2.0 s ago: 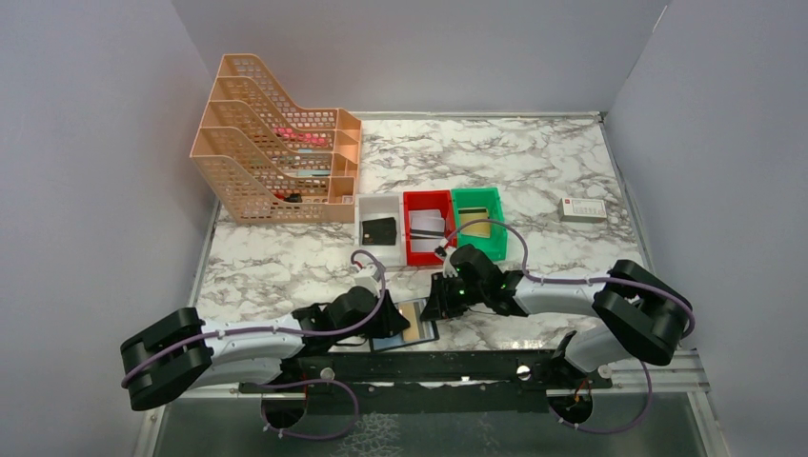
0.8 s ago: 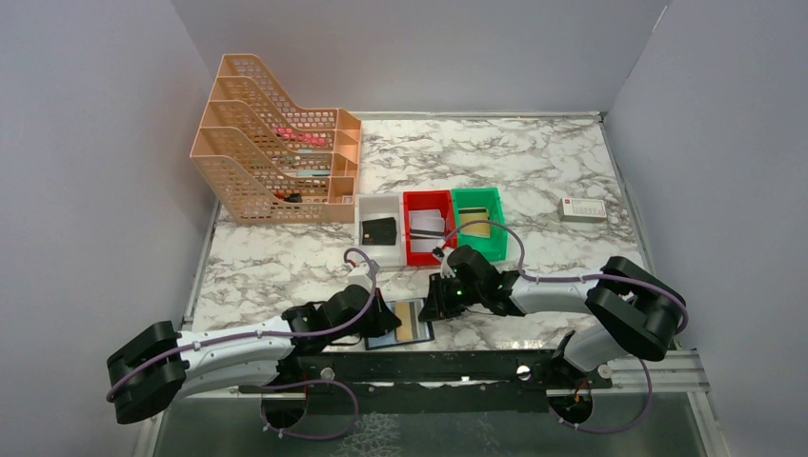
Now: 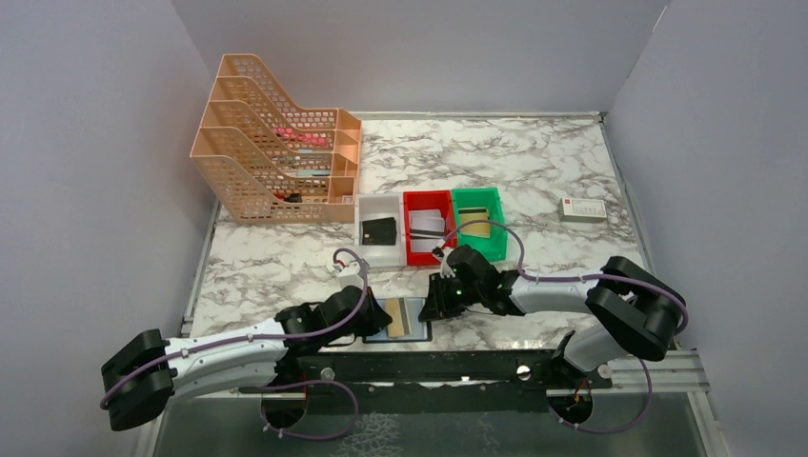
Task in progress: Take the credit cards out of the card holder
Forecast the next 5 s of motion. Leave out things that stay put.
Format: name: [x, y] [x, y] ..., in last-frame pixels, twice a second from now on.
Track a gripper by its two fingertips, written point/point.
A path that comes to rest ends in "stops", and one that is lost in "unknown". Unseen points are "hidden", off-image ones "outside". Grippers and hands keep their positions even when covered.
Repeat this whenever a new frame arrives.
gold card with black stripe: [396, 317] [390, 314] [385, 314] [389, 316] [390, 317] [393, 317] [386, 314] [379, 310] [376, 306] [383, 303] [395, 300]
robot's left gripper: [389, 317]/[390, 317] [383, 313]/[384, 313] [377, 313]/[378, 313] [375, 313]/[379, 312] [376, 316]/[382, 315] [378, 318]/[384, 317] [387, 319]/[389, 319] [378, 312]/[378, 312] [369, 308]/[369, 308] [369, 307]/[369, 307] [397, 304]/[397, 304]
robot's right gripper: [420, 318]/[423, 317] [420, 318]/[423, 317] [420, 318]/[423, 317] [421, 318]/[426, 317] [401, 316]/[409, 313] [408, 317]/[409, 317] [408, 318]/[408, 318] [413, 316]/[414, 316] [432, 319]/[433, 318] [441, 320]/[447, 320] [427, 306]/[441, 303]

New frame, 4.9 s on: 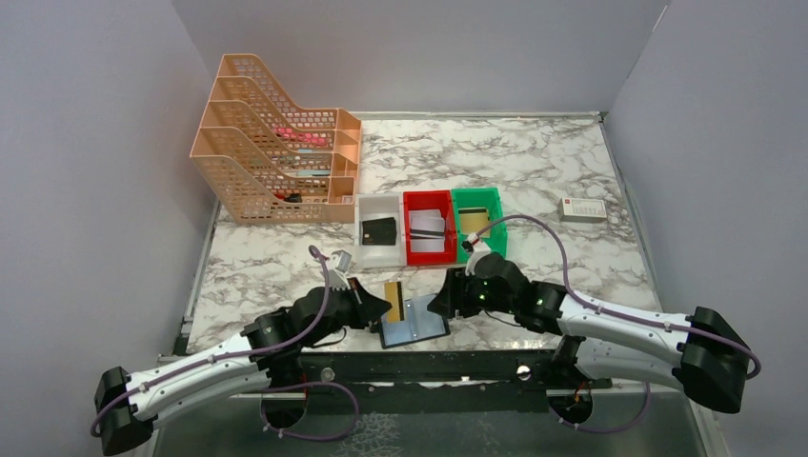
gold card with black stripe: [394, 302] [398, 296] [401, 294] [407, 295] [412, 295] [421, 285] [446, 253] [468, 233] [475, 225] hidden hidden
robot's left gripper: [389, 303]/[389, 303] [405, 298]/[405, 298] [396, 296]/[396, 296] [403, 295]/[403, 295] [407, 298]/[407, 298] [399, 300]/[405, 300] [360, 268]/[394, 267] [309, 251]/[348, 246] [315, 256]/[354, 254] stops
robot's right gripper: [429, 306]/[443, 303] [424, 296]/[436, 292] [426, 308]/[438, 302] [417, 310]/[426, 303] [413, 299]/[417, 297] [418, 293]/[418, 293] [457, 247]/[457, 247] [494, 214]/[494, 214] [489, 209]/[489, 209] [481, 216]/[481, 216] [480, 221]/[481, 219]

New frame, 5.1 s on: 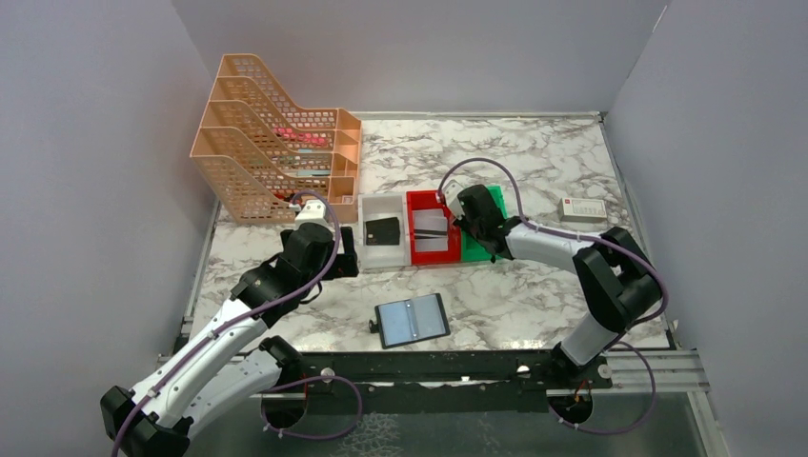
robot's right gripper: [480, 224]/[482, 222] [485, 230]/[488, 227] [475, 225]/[482, 223] [474, 246]/[480, 244] [493, 237]/[499, 236] [460, 254]/[472, 252] [431, 321]/[449, 311] [419, 327]/[442, 313] [412, 315]/[424, 309] [422, 310]/[426, 308] [411, 327]/[420, 319]

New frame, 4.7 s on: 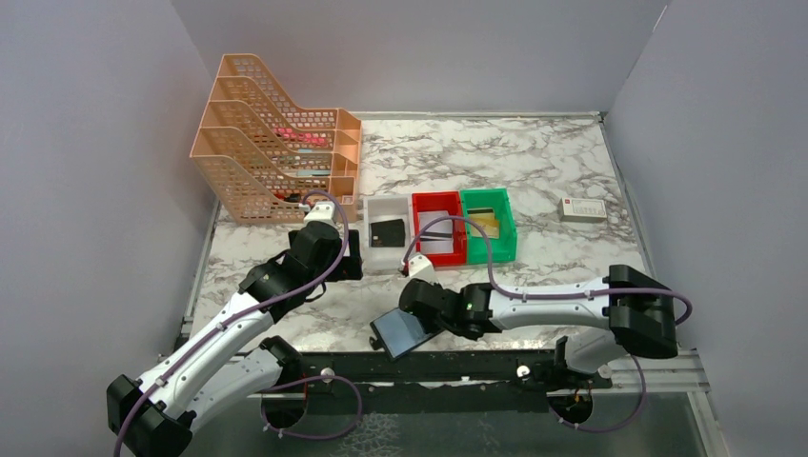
black card holder: [408, 326] [405, 328] [402, 331] [399, 333] [400, 335] [405, 333] [423, 326] [428, 324] [430, 324] [434, 324] [437, 322]
gold card: hidden hidden hidden hidden hidden [403, 334] [419, 325] [424, 323] [428, 324] [435, 323] [442, 319]
robot's left gripper: [321, 259]/[359, 260] [322, 260]/[360, 260] [322, 260]/[360, 260] [323, 260]/[361, 261] [346, 294]/[375, 288] [366, 318]/[396, 315] [373, 316]/[401, 314] [393, 328]/[410, 329] [397, 328]/[406, 329] [398, 327]/[405, 328] [401, 325]/[411, 326]
robot's right gripper: [419, 317]/[424, 313] [400, 334]/[410, 323] [383, 361]/[392, 348] [387, 341]/[401, 327] [398, 338]/[412, 328] [401, 326]/[415, 320] [423, 319]/[438, 314] [420, 325]/[430, 322] [427, 325]/[428, 325] [439, 321]/[439, 321] [454, 314]/[455, 314]

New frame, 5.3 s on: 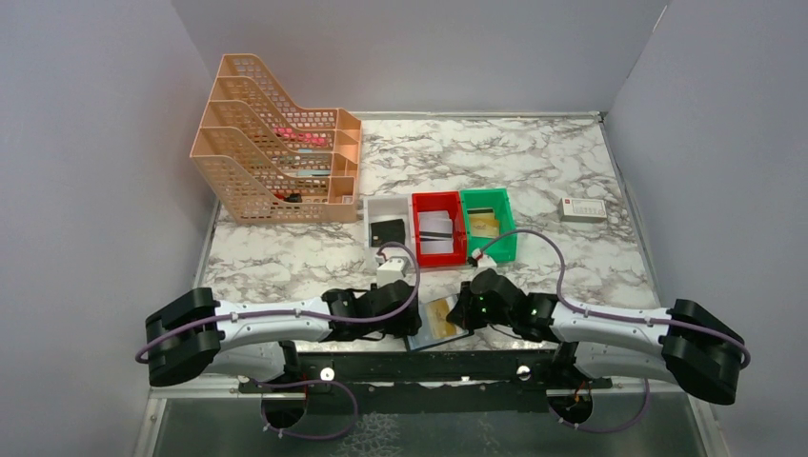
gold card: [442, 319] [441, 321] [440, 322] [439, 323] [438, 324] [436, 324] [458, 306] [467, 299] [462, 295] [453, 289] [444, 283]
robot's left gripper: [399, 319]/[420, 322] [404, 320]/[425, 325] [404, 319]/[422, 324] [403, 320]/[421, 324] [402, 320]/[420, 324] [401, 320]/[419, 324] [396, 320]/[414, 324] [389, 319]/[412, 323] [352, 272]/[384, 268] [313, 259]/[348, 252] [307, 249]/[342, 242]
robot's right gripper: [449, 316]/[450, 316] [445, 315]/[446, 315] [453, 313]/[454, 313] [438, 321]/[443, 320] [435, 322]/[444, 320] [435, 323]/[440, 321] [459, 306]/[460, 305] [472, 300]/[472, 300] [470, 298]/[470, 298] [461, 292]/[461, 292] [451, 285]/[451, 285]

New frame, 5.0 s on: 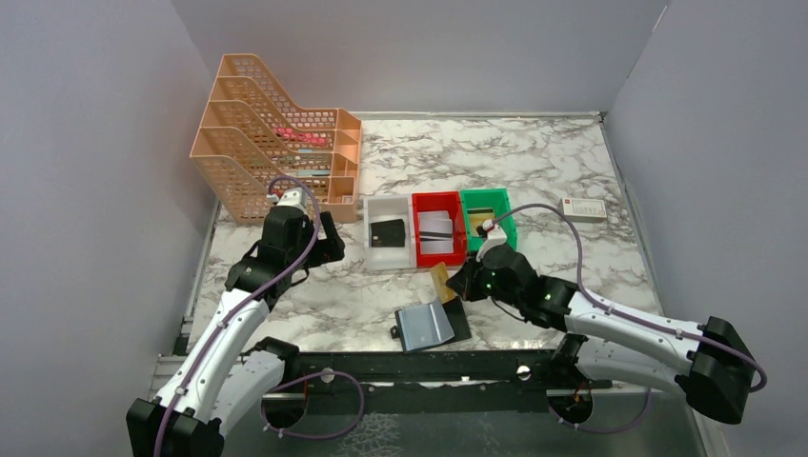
gold card: [444, 283] [433, 268] [477, 219] [492, 219] [493, 225] [485, 232] hidden hidden [490, 227] hidden [490, 227]
robot's right gripper: [449, 280]/[449, 280] [440, 266]/[440, 266] [482, 218]/[482, 218] [498, 222]/[498, 222] [497, 216]/[498, 216] [487, 223]/[488, 222] [478, 235]/[491, 230] [482, 236]/[493, 233] [487, 225]/[492, 224] [455, 262]/[465, 258] [449, 320]/[461, 314]

